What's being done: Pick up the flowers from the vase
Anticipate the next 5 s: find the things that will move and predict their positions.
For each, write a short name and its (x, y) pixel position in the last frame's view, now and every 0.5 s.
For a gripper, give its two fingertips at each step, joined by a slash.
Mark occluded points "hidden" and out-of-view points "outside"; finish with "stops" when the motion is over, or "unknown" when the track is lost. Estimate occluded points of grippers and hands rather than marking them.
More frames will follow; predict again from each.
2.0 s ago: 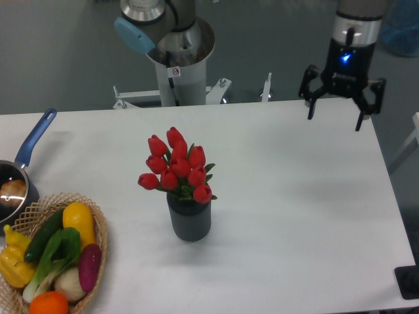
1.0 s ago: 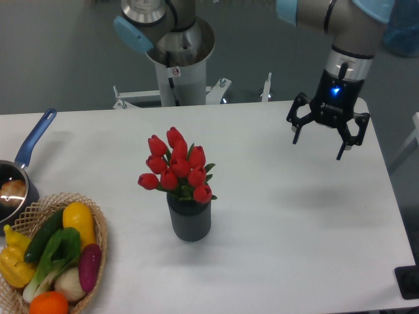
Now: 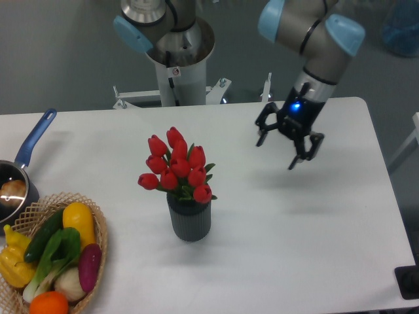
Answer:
gripper: (293, 166)/(263, 146) (253, 178)/(226, 154) (221, 181)/(195, 154) (212, 183)/(187, 155) (206, 188)/(181, 159) (195, 196)/(172, 166) (194, 198)/(171, 167) (200, 196)/(177, 167) (200, 197)/(176, 167) (196, 200)/(173, 170) (194, 201)/(171, 171)

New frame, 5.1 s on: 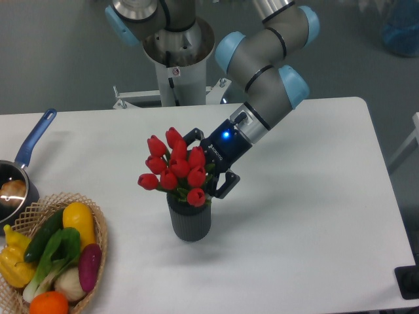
red tulip bouquet: (177, 172) (177, 173) (177, 173) (176, 172) (183, 166) (203, 153) (217, 139) (217, 130) (218, 124) (230, 118) (244, 107)
dark ribbed vase: (190, 214) (190, 214) (190, 214) (190, 214) (191, 213) (195, 211) (198, 211) (196, 212) (197, 214) stops
gripper: (194, 201)/(172, 171) (190, 199)/(174, 178) (190, 198)/(175, 179) (189, 198)/(175, 180) (190, 197)/(175, 179) (204, 186)/(186, 168) (226, 169)/(205, 151) (219, 161)/(198, 143) (216, 155)/(194, 136) (228, 151)/(205, 132) (232, 142)/(209, 121)

